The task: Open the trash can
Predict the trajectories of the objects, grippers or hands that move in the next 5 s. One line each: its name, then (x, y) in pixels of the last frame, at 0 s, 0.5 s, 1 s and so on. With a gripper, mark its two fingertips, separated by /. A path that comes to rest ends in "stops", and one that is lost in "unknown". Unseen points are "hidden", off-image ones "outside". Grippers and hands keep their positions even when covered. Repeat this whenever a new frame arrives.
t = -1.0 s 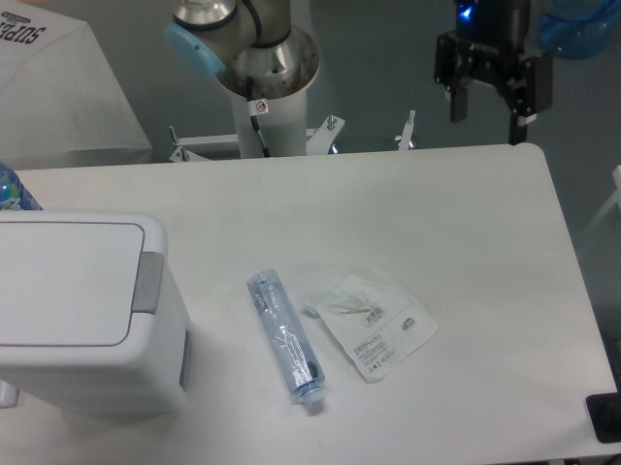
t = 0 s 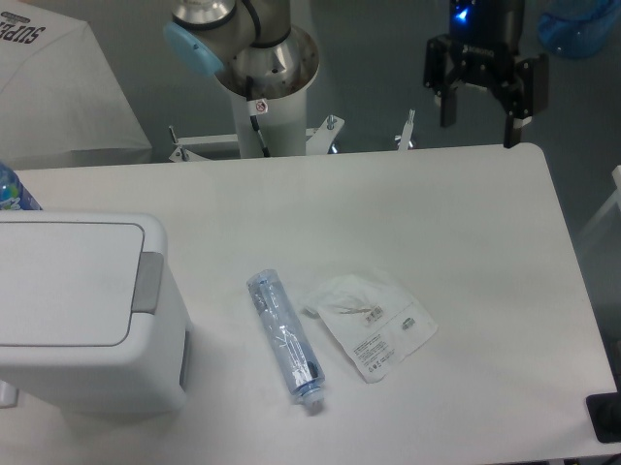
gripper: (515, 141)/(456, 122) (473, 160)/(399, 145) (385, 186)/(305, 173) (289, 238)/(214, 219) (260, 269)/(182, 254) (243, 286)/(167, 270) (235, 290)/(159, 273) (234, 293)/(159, 276) (234, 296)/(161, 279) stops

